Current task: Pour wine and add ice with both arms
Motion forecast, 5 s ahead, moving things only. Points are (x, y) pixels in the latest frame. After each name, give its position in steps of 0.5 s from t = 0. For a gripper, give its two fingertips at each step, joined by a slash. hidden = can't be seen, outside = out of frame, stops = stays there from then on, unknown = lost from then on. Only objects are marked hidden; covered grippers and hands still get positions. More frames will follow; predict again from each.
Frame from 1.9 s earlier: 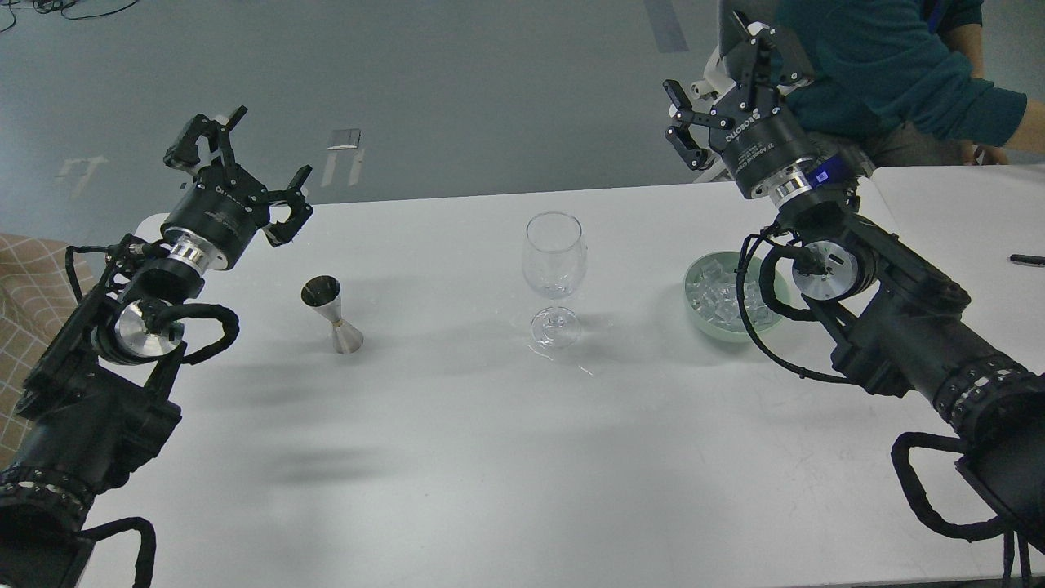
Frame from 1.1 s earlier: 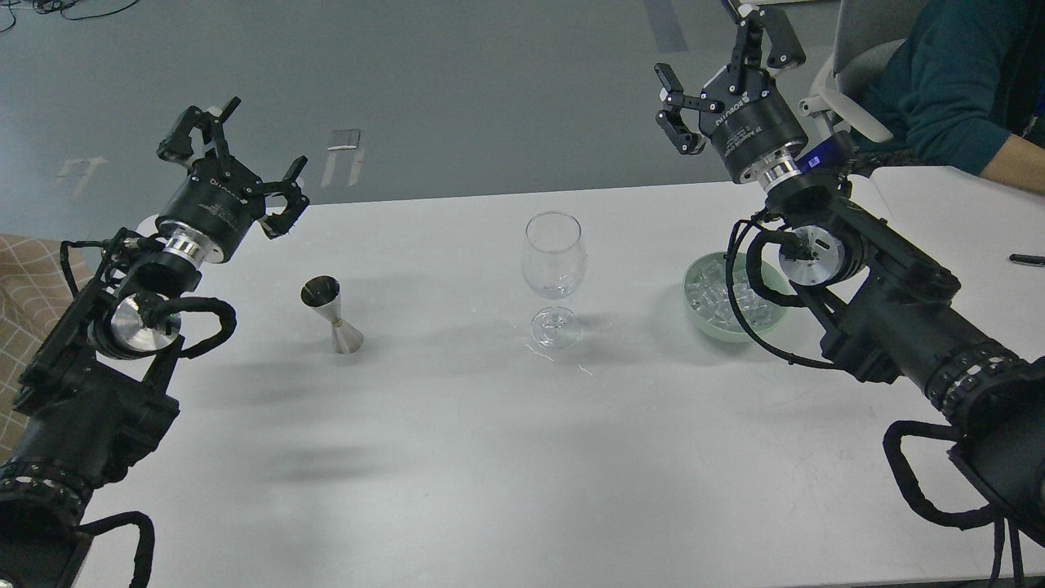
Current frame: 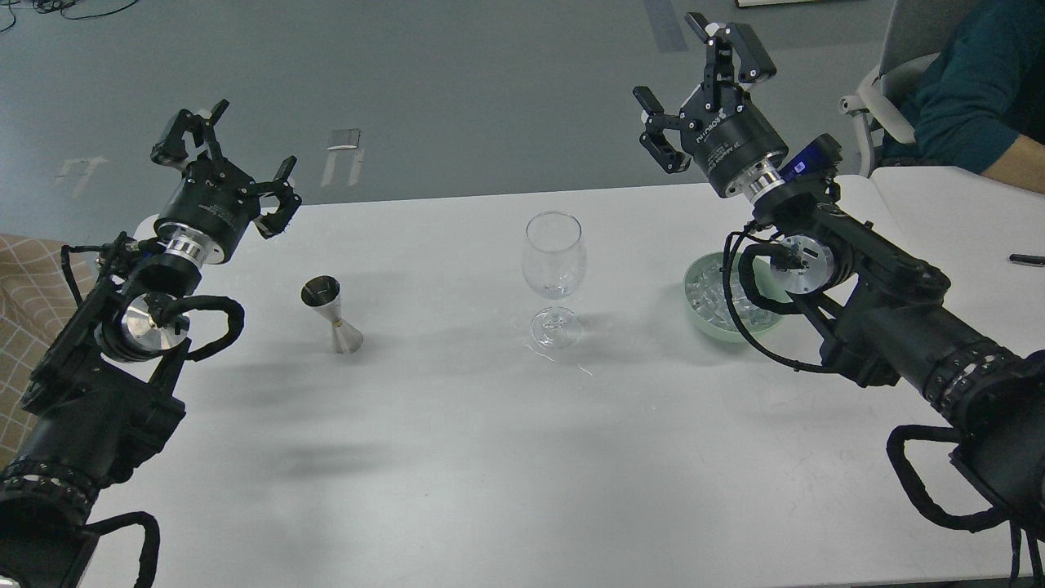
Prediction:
metal jigger: (333, 314) (333, 314) (333, 314) (333, 314) (333, 314) (333, 314) (333, 314) (332, 312) (329, 306) (327, 301) (333, 275)
robot's left gripper: (224, 105)/(288, 156) (228, 101)/(292, 153) (231, 96)/(293, 147) (209, 110)/(279, 161) (186, 257)/(259, 297) (257, 311)/(324, 340) (286, 314)/(349, 337) (310, 307)/(361, 325) (321, 306)/(346, 315) (331, 297)/(331, 297) (334, 271)/(334, 271)

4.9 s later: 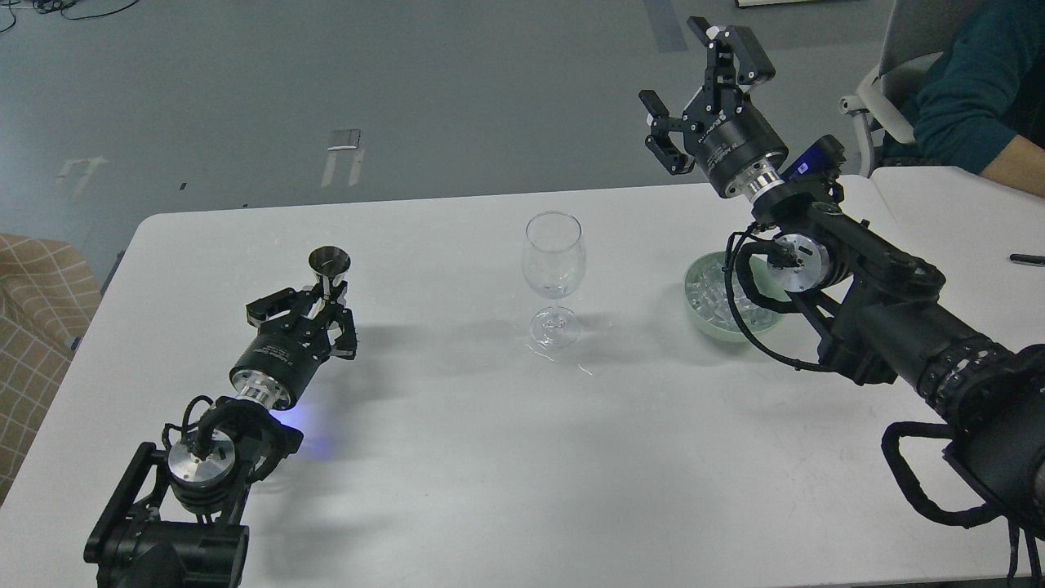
metal jigger: (328, 284) (358, 232) (423, 222) (456, 216) (475, 212) (493, 210) (498, 211) (498, 199) (490, 186) (482, 173) (482, 168)
robot's left gripper: (334, 283)/(334, 283) (354, 234)/(354, 234) (427, 224)/(427, 224) (465, 213)/(465, 213) (475, 211)/(475, 211) (488, 203)/(488, 203) (494, 205)/(494, 205) (487, 193)/(487, 193) (480, 177)/(480, 177) (471, 164)/(471, 164) (472, 158)/(472, 158)
robot's right gripper: (691, 27)/(646, 93) (686, 33)/(643, 99) (707, 48)/(664, 112) (715, 58)/(672, 121) (716, 61)/(672, 124) (716, 63)/(673, 125) stops

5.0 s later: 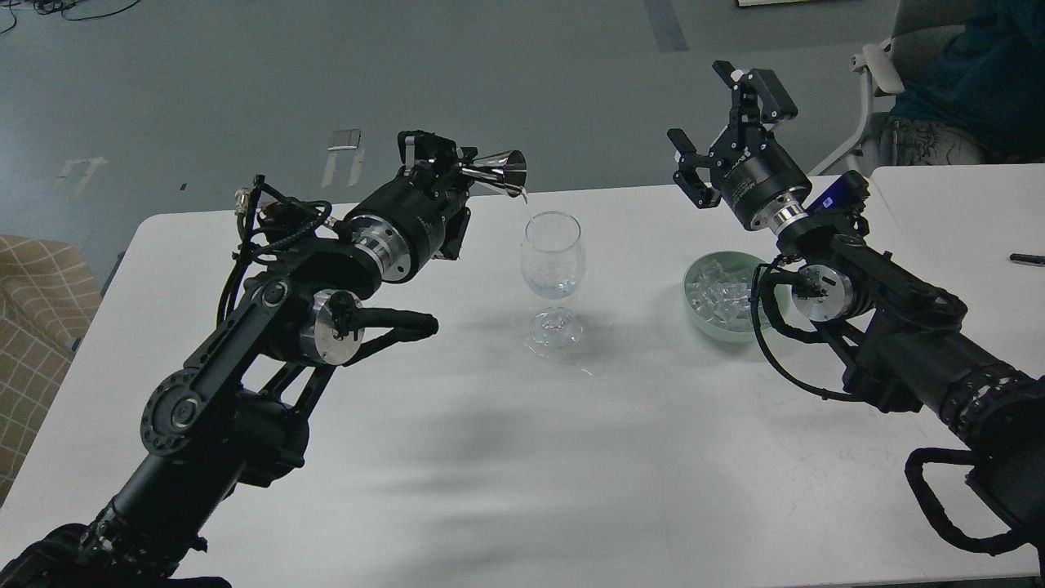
metal jigger: (482, 168) (488, 163) (494, 153) (435, 158) (363, 172) (338, 237) (312, 290) (319, 298) stops
robot's left gripper: (472, 157)/(472, 157) (476, 148)/(476, 148) (480, 131)/(480, 131) (468, 126)/(468, 126) (369, 174)/(370, 175) (337, 259)/(343, 262) (311, 288)/(325, 293) (309, 293)/(332, 301) (293, 289)/(346, 308) (278, 293)/(339, 320) (163, 320)/(227, 357)
robot's right gripper: (717, 70)/(674, 132) (716, 72)/(674, 134) (717, 77)/(675, 138) (717, 76)/(675, 138) (715, 77)/(673, 138) (716, 79)/(674, 140) (715, 82)/(674, 143) (716, 82)/(675, 143) (716, 82)/(674, 143) (718, 80)/(676, 141) (764, 66)/(729, 132)

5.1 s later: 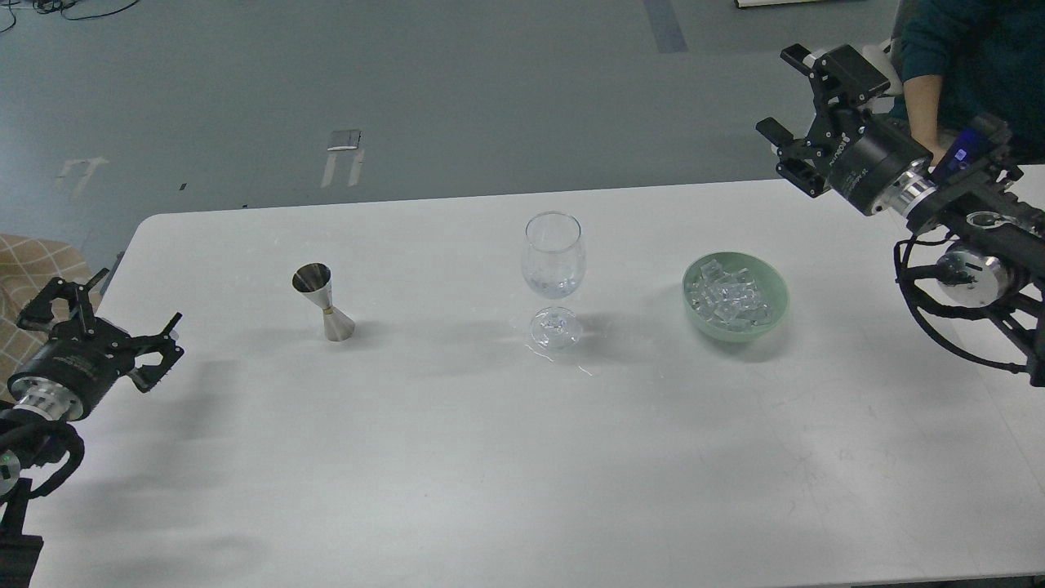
clear ice cube: (720, 299) (720, 299) (720, 299) (720, 299) (722, 299) (729, 297) (748, 249) (713, 140) (540, 189) (541, 219) (546, 235)
robot's left gripper: (109, 280)/(177, 320) (114, 93)/(182, 153) (141, 83)/(208, 144) (161, 89)/(225, 149) (163, 91)/(227, 150) (161, 89)/(226, 149) (163, 90)/(228, 149) (164, 83)/(228, 144) (174, 83)/(237, 143) (185, 85)/(247, 145) (184, 86)/(246, 146)
robot's right gripper: (786, 58)/(761, 125) (732, 219)/(774, 222) (733, 284)/(764, 271) (728, 292)/(758, 280) (717, 300)/(737, 289) (727, 292)/(732, 289) (752, 242)/(752, 242) (704, 114)/(704, 114) (540, 171)/(540, 171) (538, 205)/(538, 205) (538, 225)/(552, 211)

